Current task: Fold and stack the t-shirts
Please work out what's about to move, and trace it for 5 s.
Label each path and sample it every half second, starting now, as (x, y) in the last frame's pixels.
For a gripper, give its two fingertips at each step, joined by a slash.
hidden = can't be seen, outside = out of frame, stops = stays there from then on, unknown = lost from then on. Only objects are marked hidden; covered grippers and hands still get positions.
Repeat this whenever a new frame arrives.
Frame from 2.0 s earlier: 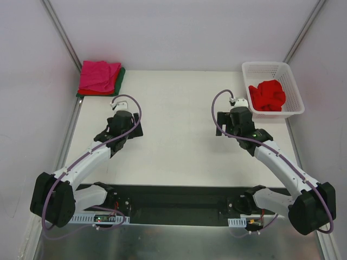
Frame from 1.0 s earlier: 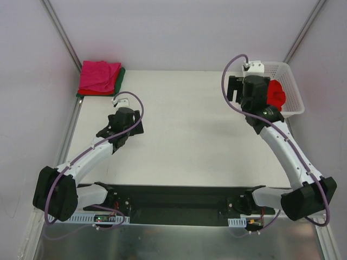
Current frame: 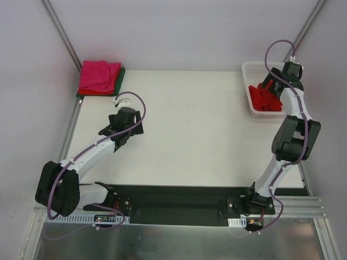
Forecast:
red t-shirt: (267, 96) (267, 96) (267, 96) (267, 96) (268, 96) (267, 92) (252, 89) (239, 120) (226, 151) (213, 168) (201, 155)
white plastic basket: (272, 89) (272, 89) (272, 89) (272, 89) (272, 89) (272, 89) (272, 89) (269, 92) (266, 94) stops
robot's left gripper: (122, 128)/(138, 126) (122, 128)/(138, 126) (122, 129)/(138, 127) (122, 129)/(138, 128) (122, 129)/(138, 127) (124, 128)/(140, 127) (125, 128)/(141, 126) (129, 127)/(144, 125) (132, 127)/(147, 126) (134, 128)/(149, 127) (135, 130)/(150, 128)
robot's right gripper: (265, 87)/(280, 95) (269, 86)/(282, 95) (263, 88)/(273, 96) (268, 90)/(268, 90) (275, 79)/(275, 79) (267, 68)/(267, 68) (246, 45)/(246, 45) (259, 72)/(259, 72) (260, 99)/(260, 99) (238, 83)/(238, 83) (208, 71)/(208, 71)

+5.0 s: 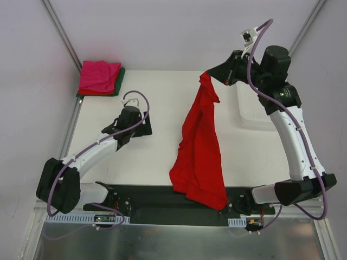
red t-shirt: (200, 153) (201, 154) (201, 154) (201, 155) (201, 155) (197, 150) (192, 144) (186, 115) (180, 92) (175, 86) (170, 88)
robot's left gripper: (135, 130)/(151, 128) (161, 134)/(174, 137) (168, 144)/(180, 149) (178, 153)/(190, 160) (179, 152)/(187, 156) (184, 151)/(185, 151) (177, 131)/(177, 131) (144, 106)/(145, 106) (127, 83)/(128, 83) (110, 64)/(111, 65) (96, 59)/(96, 59)
robot's right gripper: (208, 71)/(208, 71) (209, 73)/(209, 73) (212, 72)/(212, 72) (213, 74)/(213, 74) (213, 75)/(213, 75) (214, 75)/(214, 75) (217, 73)/(217, 73) (230, 45)/(230, 45) (253, 25)/(253, 25) (257, 25)/(257, 25) (235, 25)/(235, 25)

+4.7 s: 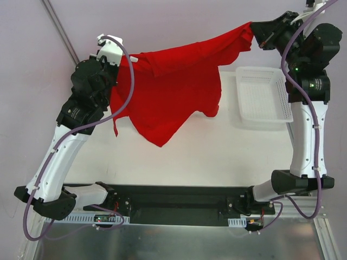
red t-shirt: (172, 84) (169, 90) (165, 96) (161, 95) (152, 83) (146, 82) (150, 95) (160, 104) (158, 85) (148, 90) (151, 123)
robot's left gripper: (105, 61)/(106, 61) (96, 63)/(97, 63) (114, 79)/(115, 80) (114, 80)/(114, 80) (85, 54)/(86, 54) (76, 48)/(77, 48) (63, 64)/(64, 64) (109, 55)/(110, 55) (105, 29)/(106, 29) (117, 87)/(117, 87) (154, 151)/(154, 151)
robot's right gripper: (252, 23)/(252, 23) (232, 30)/(232, 30) (220, 39)/(220, 39) (212, 40)/(212, 40) (221, 12)/(221, 12) (225, 18)/(225, 18) (257, 25)/(257, 25) (227, 25)/(227, 25) (223, 14)/(223, 14) (223, 64)/(223, 64) (208, 113)/(208, 113)

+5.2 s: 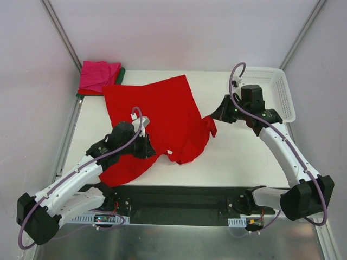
red t-shirt: (151, 127) (152, 131) (152, 131) (152, 131) (152, 131) (152, 131) (152, 131) (152, 133) (153, 146) (153, 152) (153, 152)
robot's left gripper: (155, 152)/(156, 152) (154, 160)/(163, 163) (153, 137)/(169, 143) (165, 103)/(182, 112) (166, 79)/(182, 86) (174, 84)/(188, 91) (171, 88)/(183, 96) (164, 99)/(175, 105) (162, 129)/(172, 135) (159, 123)/(174, 132) (178, 107)/(192, 118)
robot's right gripper: (211, 116)/(211, 116) (219, 122)/(219, 122) (223, 122)/(223, 122) (224, 123)/(224, 123) (225, 125)/(225, 125) (225, 127)/(225, 127) stops

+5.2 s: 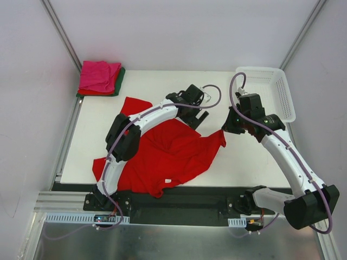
robot's left gripper: (183, 116)/(196, 127) (190, 130)/(201, 142) (193, 127)/(204, 139) (184, 114)/(196, 125) (190, 116)/(202, 126) (194, 121)/(206, 131) (195, 126)/(206, 137) (193, 124)/(204, 134) (194, 124)/(202, 132) (189, 127)/(198, 135) (191, 130)/(197, 136)

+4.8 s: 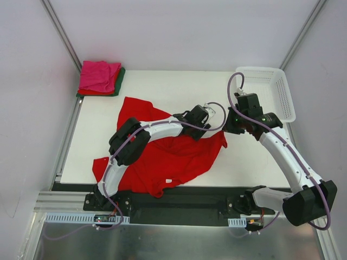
red t-shirt: (153, 152) (153, 152) (153, 152) (154, 149) (168, 140) (181, 132) (174, 145) (195, 155) (176, 164) (123, 166) (131, 163)
robot's left gripper: (190, 128)/(198, 136) (192, 132)/(194, 134) (192, 129)/(192, 130) (172, 100)/(173, 100) (133, 75)/(134, 75) (100, 72)/(101, 72) (85, 94)/(86, 94) (90, 103)/(91, 103) (93, 104)/(93, 104) (103, 107)/(104, 107) (159, 89)/(159, 90)
robot's right gripper: (223, 129)/(223, 129) (223, 129)/(223, 129) (223, 129)/(223, 129) (229, 124)/(229, 124) (249, 102)/(249, 102) (281, 94)/(281, 94) (294, 106)/(294, 106) (321, 117)/(321, 117) outside (292, 115)/(292, 115) (235, 119)/(235, 119)

